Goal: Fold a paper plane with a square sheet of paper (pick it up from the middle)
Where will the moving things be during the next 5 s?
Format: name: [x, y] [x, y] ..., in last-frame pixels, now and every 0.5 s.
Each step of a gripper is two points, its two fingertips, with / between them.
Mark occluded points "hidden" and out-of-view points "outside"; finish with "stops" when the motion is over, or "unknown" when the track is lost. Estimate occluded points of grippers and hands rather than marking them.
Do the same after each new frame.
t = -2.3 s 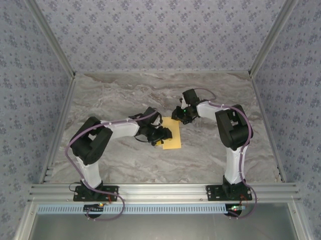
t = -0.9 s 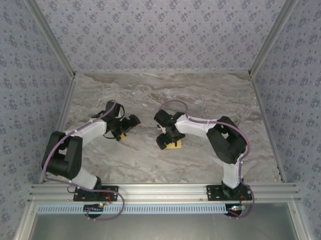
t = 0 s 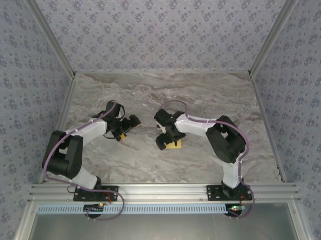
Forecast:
robot's left gripper: [126, 135]/[138, 125] [126, 135]/[138, 125] [127, 136]/[139, 126] [127, 136]/[139, 125] [128, 136]/[140, 126] [128, 137]/[140, 126] [128, 137]/[140, 126] [129, 137]/[141, 127] [129, 137]/[141, 127] [130, 137]/[142, 126] [135, 135]/[146, 126]
robot's right gripper: [163, 146]/[176, 138] [165, 145]/[176, 139] [165, 144]/[177, 139] [165, 144]/[177, 139] [165, 143]/[177, 139] [165, 143]/[177, 140] [165, 143]/[177, 140] [165, 143]/[177, 140] [166, 146]/[177, 139] [167, 143]/[177, 140] [168, 142]/[177, 140]

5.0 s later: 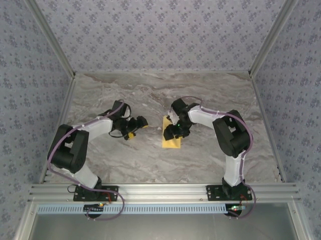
robot's left gripper: [136, 135]/[147, 126] [159, 133]/[161, 132] [163, 136]/[163, 135] [163, 136]/[163, 135] [164, 136]/[165, 135] [165, 135]/[167, 134] [169, 132]/[170, 131] [171, 133]/[172, 132] stops
robot's right gripper: [168, 142]/[177, 140] [167, 139]/[176, 140] [167, 137]/[175, 138] [170, 132]/[177, 134] [173, 131]/[176, 131] [173, 131]/[176, 132] [173, 131]/[176, 131] [180, 123]/[186, 124] [176, 132]/[182, 134] [177, 132]/[178, 132] [177, 133]/[178, 133]

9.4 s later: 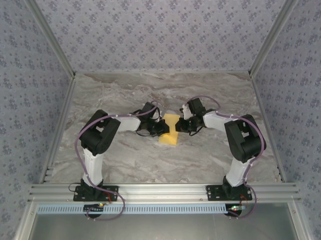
robot's left gripper: [169, 133]/[169, 133] [169, 133]/[169, 133] [168, 132]/[169, 132] [159, 126]/[161, 125] [164, 124]/[165, 124] [165, 127]/[166, 127] [156, 123]/[157, 123] [169, 127]/[169, 126] [167, 129]/[167, 129] stops
robot's right gripper: [175, 130]/[176, 130] [175, 132]/[176, 132] [175, 132]/[176, 132] [175, 132]/[176, 132] [175, 132]/[176, 132] [175, 132]/[176, 132] [175, 132]/[176, 132] [175, 132]/[175, 132] [173, 132]/[173, 132] [167, 137]/[167, 137] [169, 139]/[169, 139]

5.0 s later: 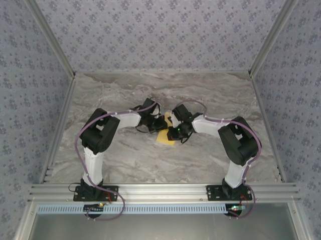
robot's left gripper: [167, 129]/[167, 129] [166, 129]/[167, 129] [166, 129]/[167, 129] [166, 129]/[167, 129] [166, 129]/[167, 129] [166, 129]/[167, 129] [167, 129]/[167, 129] [167, 129]/[167, 129] [169, 131]/[169, 130] [170, 136]/[170, 136] [168, 135]/[168, 135]
robot's right gripper: [169, 139]/[169, 139] [170, 139]/[170, 139] [171, 141]/[171, 141] [171, 141]/[171, 141] [172, 143]/[172, 143] [173, 145]/[173, 145] [173, 143]/[173, 143] stops

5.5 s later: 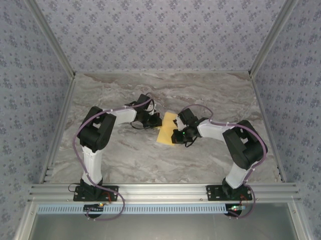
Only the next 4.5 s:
robot's left gripper: [161, 126]/[161, 126] [159, 122]/[160, 122] [166, 127]/[166, 127] [165, 128]/[165, 128] [165, 128]/[166, 128] [158, 122]/[165, 119] [154, 128]/[162, 122] [161, 129]/[166, 125] [166, 127]/[169, 125] [165, 126]/[165, 126]
robot's right gripper: [173, 142]/[173, 142] [168, 133]/[168, 133] [167, 135]/[167, 135] [167, 136]/[167, 136] [175, 146]/[175, 146] [175, 126]/[181, 128] [172, 127]/[174, 128] [175, 129]/[176, 129] [176, 128]/[176, 128] [179, 118]/[188, 121]

